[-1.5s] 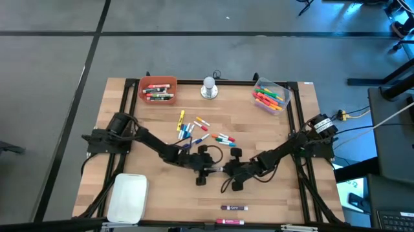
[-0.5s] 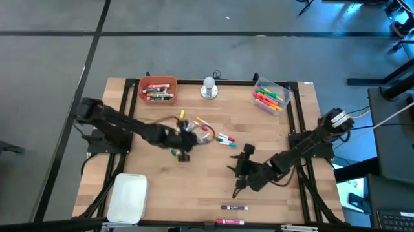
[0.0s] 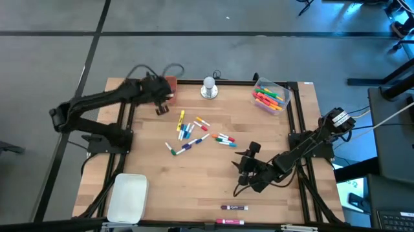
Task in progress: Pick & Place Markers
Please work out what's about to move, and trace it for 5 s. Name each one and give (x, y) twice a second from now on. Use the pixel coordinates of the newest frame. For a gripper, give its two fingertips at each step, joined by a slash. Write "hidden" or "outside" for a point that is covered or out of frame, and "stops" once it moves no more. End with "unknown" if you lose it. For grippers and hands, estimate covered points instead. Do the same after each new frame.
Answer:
dark-capped large marker: (166, 95) (160, 94) (155, 93) (151, 92) (151, 92) (151, 92) (151, 92) (151, 92) hidden hidden hidden
large purple marker: (234, 208) (234, 208) (234, 208) (234, 205) (229, 186) (225, 161) (228, 158) (232, 155) hidden hidden hidden
robot's left gripper: (163, 93)/(164, 96) (156, 93)/(158, 95) (153, 91)/(158, 96) (172, 113)/(175, 120) (205, 150)/(205, 159) (216, 150)/(217, 159) (229, 148)/(229, 157) (231, 151)/(230, 154) (222, 137)/(222, 139) (176, 92)/(177, 94) (164, 85)/(166, 87)
robot's right gripper: (232, 160)/(235, 152) (234, 182)/(233, 173) (241, 200)/(238, 191) (238, 209)/(236, 200) (236, 190)/(235, 187) (233, 159)/(234, 156) (234, 158)/(235, 156) (234, 160)/(234, 157) (236, 160)/(237, 154) stops

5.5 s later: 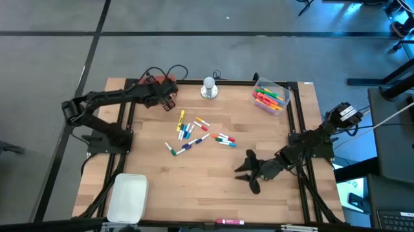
large pink marker: (230, 222) (230, 222) (230, 221) (229, 216) (229, 211) (226, 198) (220, 175) (214, 160) (207, 143) (188, 107) (166, 88)
robot's left gripper: (161, 87)/(166, 94) (179, 108)/(184, 114) (191, 137)/(194, 143) (191, 143)/(194, 150) (191, 143)/(194, 150) (196, 149)/(199, 156) (211, 153)/(211, 160) (213, 156)/(211, 162) (210, 153)/(210, 155) (185, 108)/(186, 111) (160, 87)/(161, 89)
robot's right gripper: (235, 178)/(235, 171) (236, 209)/(234, 202) (234, 226)/(232, 218) (234, 227)/(232, 220) (237, 219)/(236, 212) (229, 193)/(229, 190) (225, 171)/(225, 168) (219, 159)/(219, 156) (219, 159)/(219, 154) (221, 146)/(224, 138) (223, 149)/(226, 140)

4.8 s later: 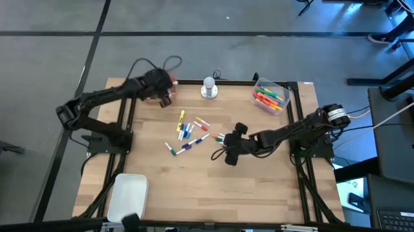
large pink marker: (168, 85) (163, 93) (160, 95) hidden hidden hidden (159, 95) hidden hidden (159, 95) (159, 95)
small yellow-capped marker: (202, 121) (202, 121) (202, 121) (202, 121) hidden hidden hidden hidden (175, 113) hidden hidden
yellow highlighter: (180, 121) (180, 121) (180, 121) (180, 121) (180, 121) (180, 121) (180, 121) (180, 121) (166, 122) (150, 123) (137, 124)
robot's left gripper: (165, 87)/(166, 89) (157, 96)/(158, 98) (159, 85)/(161, 89) (191, 98)/(193, 105) (223, 125)/(223, 131) (210, 119)/(211, 125) (204, 118)/(205, 122) (196, 113)/(196, 117) (195, 117)/(195, 117) (180, 110)/(180, 111) (176, 111)/(180, 114)
robot's right gripper: (223, 147)/(226, 138) (226, 151)/(230, 142) (229, 149)/(233, 141) (236, 148)/(241, 141) (235, 149)/(239, 142) (236, 150)/(241, 143) (236, 150)/(241, 143) (236, 151)/(241, 144) (236, 152)/(240, 145) stops

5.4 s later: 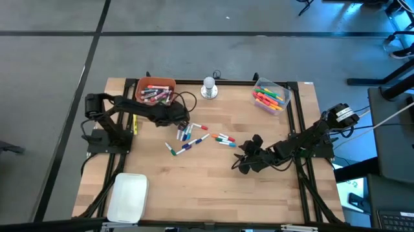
robot's left gripper: (174, 113)/(178, 116) (175, 115)/(176, 116) (166, 127)/(167, 128) (126, 171)/(126, 172) (125, 185)/(126, 188) (128, 168)/(132, 173) (136, 125)/(141, 128) (136, 120)/(141, 122) (133, 124)/(138, 126) (141, 123)/(143, 124) (168, 119)/(170, 121)

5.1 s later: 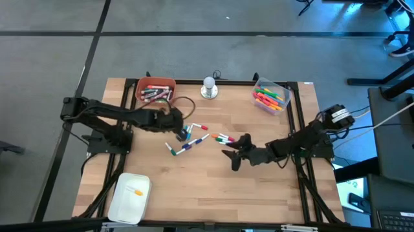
yellow highlighter: hidden (209, 143) (212, 144) (213, 143) (221, 137) hidden hidden hidden (274, 99) stops
robot's left gripper: (179, 122)/(181, 124) (210, 142)/(211, 144) (214, 143)/(215, 145) (215, 142)/(216, 144) (211, 138)/(212, 143) (208, 135)/(210, 141) (210, 134)/(211, 140) (212, 136)/(213, 142) (212, 136)/(213, 142) (195, 132)/(197, 138) (178, 124)/(182, 128)
robot's right gripper: (223, 151)/(227, 145) (214, 146)/(216, 138) (215, 142)/(218, 135) (213, 139)/(214, 136) (216, 133)/(217, 131) (244, 109)/(246, 107) (271, 92)/(273, 90) (265, 102)/(273, 96) (229, 119)/(235, 111) (226, 138)/(230, 129) (224, 144)/(226, 140)

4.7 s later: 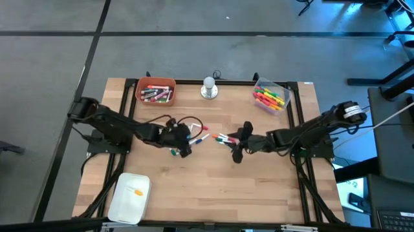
small yellow-capped marker: (135, 191) (135, 191) (135, 191) (135, 191) (135, 191) hidden (144, 180) (148, 180) stops
white plastic tray: (129, 198) (129, 198) (129, 198) (129, 198) (129, 198) (132, 194) (141, 178) stops
robot's left gripper: (189, 133)/(192, 138) (178, 122)/(182, 126) (176, 126)/(181, 129) (175, 134)/(176, 135) (146, 177)/(147, 178) (137, 183)/(139, 187) (161, 153)/(161, 159) (171, 140)/(171, 146) (171, 147)/(170, 151) (168, 149)/(168, 151) (157, 141)/(158, 143)
robot's right gripper: (225, 141)/(228, 134) (224, 145)/(226, 142) (224, 147)/(226, 143) (225, 147)/(226, 144) (226, 147)/(227, 143) (225, 147)/(227, 143) (226, 146)/(227, 143) (228, 147)/(229, 144) stops

